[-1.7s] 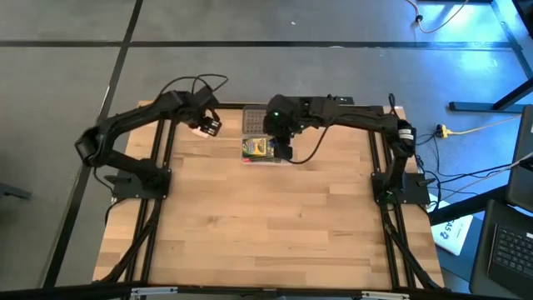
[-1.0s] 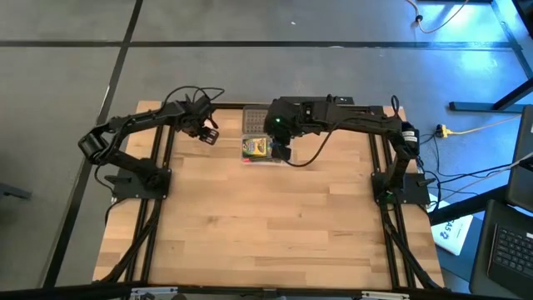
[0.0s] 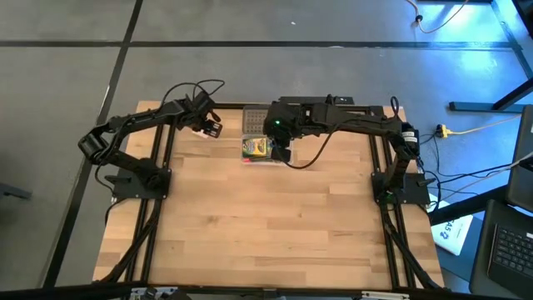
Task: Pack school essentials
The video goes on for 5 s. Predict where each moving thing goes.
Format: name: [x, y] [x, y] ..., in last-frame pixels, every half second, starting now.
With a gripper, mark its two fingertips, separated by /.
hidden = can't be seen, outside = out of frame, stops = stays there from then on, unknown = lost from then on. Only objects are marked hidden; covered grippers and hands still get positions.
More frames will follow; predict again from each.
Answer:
robot's left gripper: [203, 125]/[210, 128] [199, 129]/[206, 131] [198, 129]/[207, 132] [191, 128]/[209, 133] [193, 129]/[209, 136] [193, 129]/[209, 137] [193, 129]/[209, 136] [196, 132]/[212, 138] [199, 137]/[215, 143] [200, 143]/[217, 149] [197, 139]/[214, 145]

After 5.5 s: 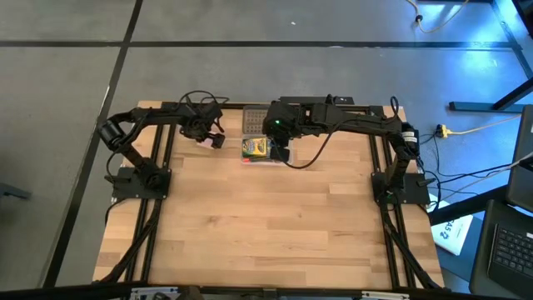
pink sticky note pad: [207, 138] [207, 138] [208, 138] [209, 138] [212, 137] [219, 137] [229, 136] [255, 133] [266, 139] [270, 144] [271, 145]
robot's left gripper: [199, 139]/[216, 145] [200, 140]/[217, 146] [201, 140]/[217, 146] [202, 140]/[216, 146] [202, 141]/[216, 148] [202, 139]/[215, 147] [222, 137]/[232, 149] [252, 130]/[258, 145] [265, 134]/[270, 150] [268, 139]/[273, 155] [268, 139]/[273, 155]
robot's right gripper: [270, 138]/[271, 132] [268, 137]/[269, 131] [268, 137]/[269, 131] [268, 137]/[269, 131] [267, 136]/[268, 131] [276, 136]/[277, 130] [304, 135]/[305, 129] [316, 140]/[316, 134] [316, 140]/[317, 134] [314, 139]/[315, 133] [310, 138]/[311, 132]

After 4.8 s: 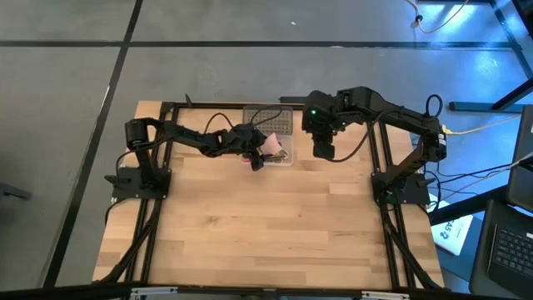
robot's left gripper: [269, 139]/[273, 155] [268, 139]/[272, 155] [268, 140]/[272, 156] [267, 138]/[272, 156] [259, 133]/[266, 150] [235, 121]/[247, 131] [222, 119]/[237, 126] [223, 120]/[238, 127] [224, 125]/[238, 132] [220, 122]/[236, 128] [227, 129]/[241, 136]
robot's right gripper: [314, 139]/[314, 133] [304, 135]/[304, 129] [295, 130]/[296, 124] [294, 129]/[295, 123] [294, 129]/[295, 123] [293, 129]/[294, 123] [290, 126]/[291, 120] [288, 114]/[290, 109] [295, 103]/[298, 100] [297, 109]/[300, 107] [297, 114]/[300, 112]

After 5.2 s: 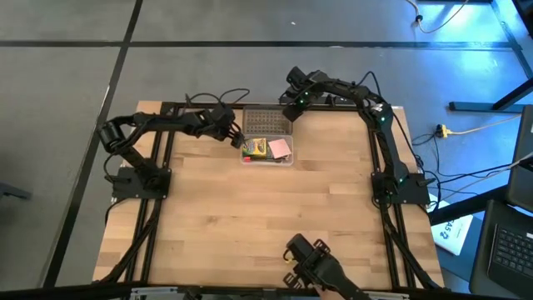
pink sticky note pad: [280, 148] [279, 148] [280, 147] [279, 146] [277, 145] [276, 142] [276, 142] [275, 145] [275, 149] [273, 153] [272, 156]
gray translucent pencil box: [267, 136] [266, 135] [266, 135] [265, 135] [263, 134] [262, 134] [261, 135] [261, 138] [261, 140] [259, 143] [257, 146]
robot's right gripper: [295, 115]/[298, 112] [292, 112]/[295, 110] [292, 112]/[295, 110] [288, 115]/[291, 112] [284, 118]/[286, 116] [282, 116]/[284, 113] [282, 118]/[283, 115] [281, 120]/[281, 116] [283, 126]/[282, 122] [284, 128]/[283, 124] [283, 131]/[281, 127]

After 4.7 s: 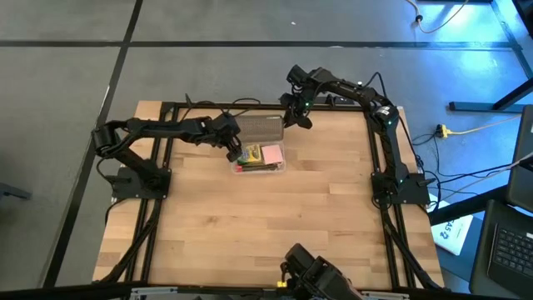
pink sticky note pad: [272, 154] [271, 157] [270, 159] [268, 162] [266, 163] hidden hidden hidden hidden hidden hidden
gray translucent pencil box: [258, 144] [257, 147] [256, 151] [254, 156] [253, 162] stops
robot's left gripper: [232, 135]/[241, 150] [231, 136]/[240, 151] [230, 141]/[237, 158] [228, 139]/[236, 156] [224, 148]/[229, 166] [208, 166]/[214, 183] [227, 159]/[230, 177] [231, 161]/[233, 180] stops
robot's right gripper: [284, 128]/[282, 125] [282, 133]/[280, 129] [282, 133]/[280, 130] [281, 140]/[279, 136] [279, 150]/[276, 147] [282, 151]/[279, 148] [275, 154]/[273, 150] [271, 162]/[270, 158] [265, 166]/[264, 161] [266, 168]/[265, 164] [267, 158]/[266, 153]

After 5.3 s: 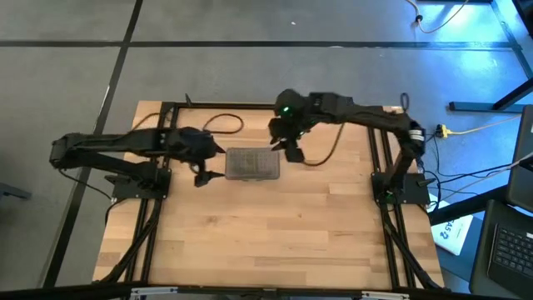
robot's left gripper: [225, 154]/[225, 176] [201, 147]/[201, 170] [195, 145]/[193, 170] [192, 149]/[188, 174] [199, 155]/[195, 180] [207, 160]/[203, 184] [212, 163]/[209, 186] stops
robot's right gripper: [272, 151]/[271, 145] [302, 141]/[301, 135] [329, 148]/[329, 142] [342, 150]/[342, 144] [351, 156]/[351, 150] [341, 162]/[340, 156] [334, 166]/[334, 160] stops

